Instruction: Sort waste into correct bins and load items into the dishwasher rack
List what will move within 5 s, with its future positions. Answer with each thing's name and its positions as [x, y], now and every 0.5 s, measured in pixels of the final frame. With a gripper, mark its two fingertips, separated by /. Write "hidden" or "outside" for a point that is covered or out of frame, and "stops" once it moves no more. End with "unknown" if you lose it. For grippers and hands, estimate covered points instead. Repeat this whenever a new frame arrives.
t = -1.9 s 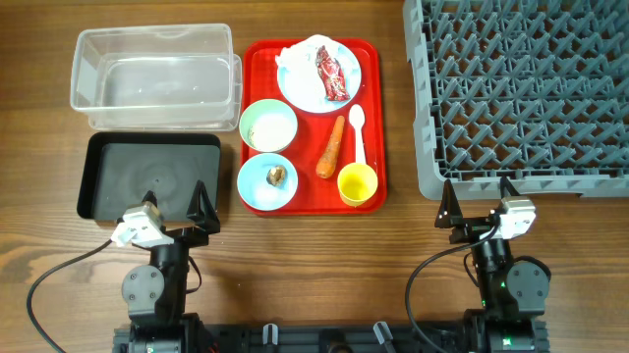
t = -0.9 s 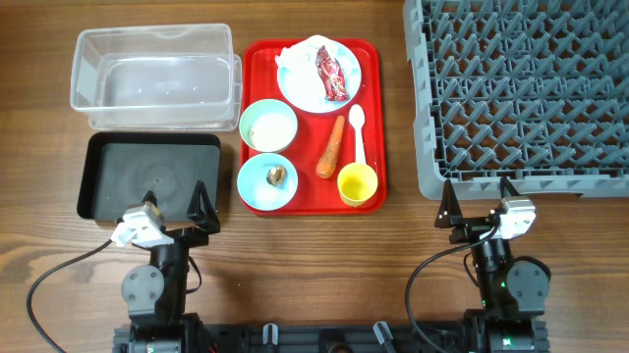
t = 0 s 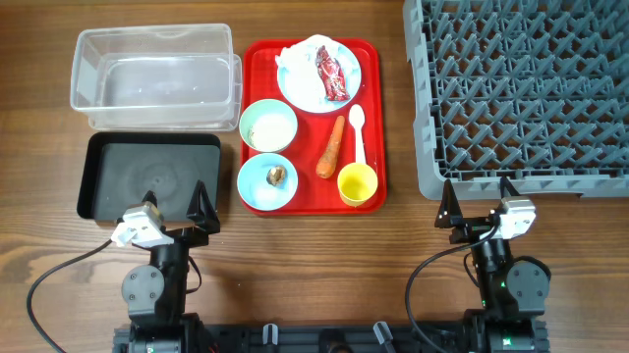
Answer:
robot's left gripper: [154, 192]/[199, 182] [154, 192]/[199, 182] [154, 192]/[199, 182] [154, 192]/[199, 182] [154, 192]/[199, 182] [154, 192]/[199, 182] [154, 192]/[199, 182] [154, 192]/[199, 182] [130, 168]/[186, 165] [148, 120]/[202, 108] [210, 140]/[256, 132]
robot's right gripper: [448, 180]/[501, 177] [448, 180]/[501, 177] [448, 180]/[501, 177] [448, 180]/[501, 177] [448, 180]/[501, 177] [448, 180]/[501, 177] [448, 180]/[501, 177] [448, 180]/[501, 177] [484, 166]/[552, 161] [440, 47]/[498, 28] [401, 51]/[434, 46]

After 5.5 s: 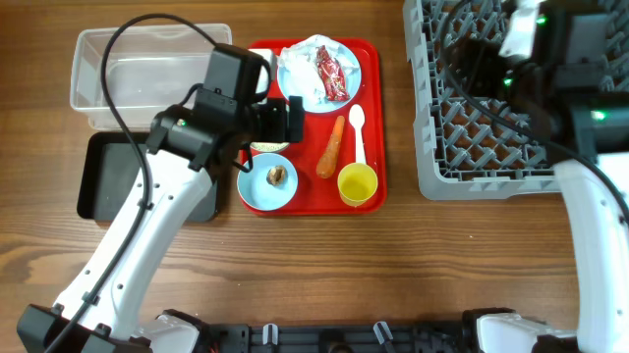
green bowl: [268, 126] hidden hidden [261, 114] [189, 184] [169, 170] [149, 158] [145, 157] [159, 135] [231, 97] [277, 106]
white rice: [270, 130] hidden hidden hidden [185, 189] [166, 194] [151, 197] stops
robot's left gripper: [251, 112]/[301, 115] [284, 119]/[320, 123] [304, 126]/[304, 126] [291, 101]/[291, 101] [211, 162]/[211, 162] [168, 151]/[168, 151] [142, 147]/[142, 147] [132, 147]/[132, 147] [127, 141]/[127, 141] [258, 77]/[258, 77] [308, 107]/[308, 107]
robot's right gripper: [448, 52]/[497, 60] [427, 61]/[466, 67] [428, 61]/[464, 66] [428, 59]/[464, 65] [427, 63]/[464, 68] [425, 63]/[461, 68] stops

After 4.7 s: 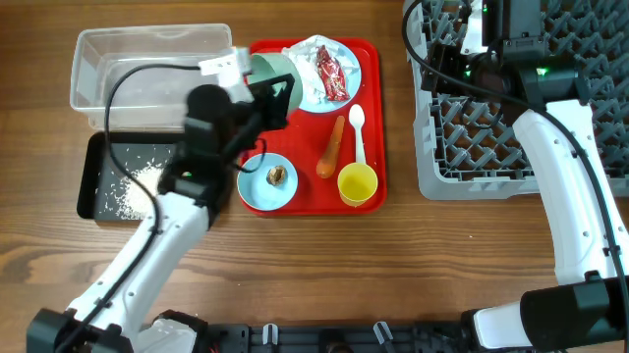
green bowl: [274, 82] [280, 116] [287, 125] stops
blue bowl: [267, 181] [267, 181] [267, 181] [267, 181] [241, 177] [197, 170] [152, 162] [176, 140] hidden [266, 176] [266, 176]
brown food scrap: [276, 176] hidden hidden hidden hidden hidden [144, 187] [141, 194] [141, 196] hidden [141, 196]
robot's left gripper: [288, 77]/[288, 77] [299, 125]/[306, 127] [283, 160]/[308, 167] [290, 192]/[303, 195] [298, 158]/[298, 158] [190, 143]/[190, 143] [134, 150]/[134, 150] [158, 138]/[158, 138] [289, 175]/[289, 175] [283, 134]/[319, 143] [293, 41]/[331, 49]
robot's right gripper: [423, 67]/[459, 72] [423, 67]/[459, 73] [421, 68]/[459, 74] [421, 68]/[460, 73] [421, 68]/[460, 74] [421, 68]/[460, 74] [420, 68]/[460, 74] [420, 67]/[460, 73] [420, 67]/[460, 73] [419, 63]/[461, 69] [445, 61]/[490, 73]

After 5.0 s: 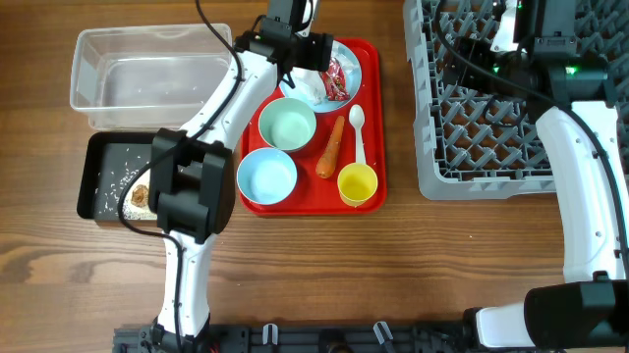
green bowl: [287, 125] [287, 125] [287, 125] [287, 125] [287, 125] [287, 125] [287, 125] [279, 124] [289, 112] [384, 27] hidden
red wrapper: [332, 75] [334, 74] [321, 72] [215, 64] [204, 69] hidden hidden hidden [204, 69] stops
crumpled white napkin: [310, 67] [313, 68] [300, 71] [186, 71] [168, 76] stops
robot's left gripper: [291, 41]/[329, 49] [317, 63]/[347, 72] [328, 34]/[328, 34] [181, 50]/[181, 50] [186, 56]/[221, 47] [261, 96]/[297, 99] [258, 107]/[292, 107] [177, 75]/[221, 62] [170, 77]/[220, 63] stops
robot's right gripper: [445, 61]/[490, 73] [445, 61]/[490, 72] [445, 62]/[490, 72] [444, 62]/[489, 72] [443, 62]/[487, 73] [440, 63]/[486, 73] [372, 56]/[412, 59] [293, 132]/[311, 134] [304, 128]/[305, 128] [456, 20]/[457, 20] outside

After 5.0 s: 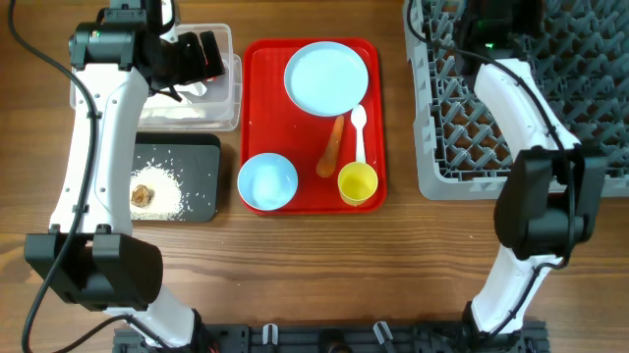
blue bowl: [267, 181] [267, 181] [267, 181] [267, 181] [270, 180] [273, 178] [273, 170] [303, 145] [458, 55] hidden hidden
robot's right gripper: outside [524, 32]/[524, 31] [489, 41]/[497, 40] [448, 54]/[479, 48] [313, 115]/[336, 109] [281, 170]/[291, 168] [285, 151]/[306, 147] [301, 156]/[301, 156] [477, 46]/[478, 46] [549, 71]/[549, 71] [542, 78]/[542, 78]

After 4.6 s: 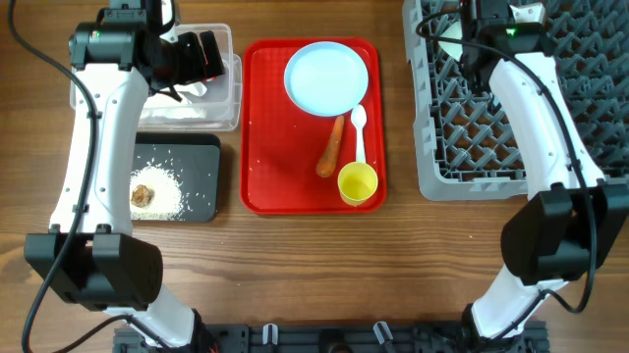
blue bowl: hidden hidden [528, 108] [523, 110] [523, 110] [530, 89] [535, 63] [517, 82] [512, 88] [505, 95] [489, 103]
robot's right gripper: [547, 73]/[547, 73] [552, 75]/[552, 74] [531, 54]/[532, 54] [503, 55]/[548, 73] [531, 127]/[552, 144] [544, 128]/[545, 128] [550, 54]/[551, 54] [535, 68]/[535, 67] [537, 62]/[538, 62] [514, 77]/[515, 76] [445, 70]/[474, 46]

